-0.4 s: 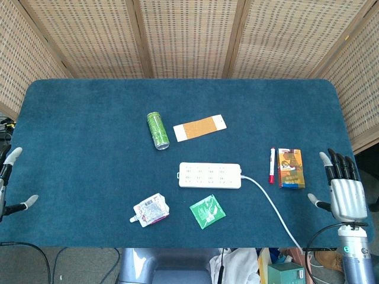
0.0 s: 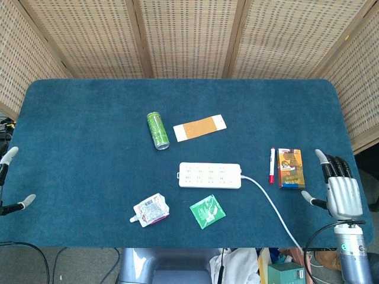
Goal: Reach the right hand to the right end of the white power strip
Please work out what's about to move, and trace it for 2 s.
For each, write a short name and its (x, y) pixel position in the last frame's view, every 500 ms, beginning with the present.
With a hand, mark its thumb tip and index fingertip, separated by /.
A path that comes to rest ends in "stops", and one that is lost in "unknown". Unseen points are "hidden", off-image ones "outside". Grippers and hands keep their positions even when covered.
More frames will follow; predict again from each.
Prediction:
right robot hand: (303, 192)/(316, 150) (265, 172)/(251, 158) (240, 177)/(229, 171) (242, 179)/(231, 174) (241, 180)/(231, 176)

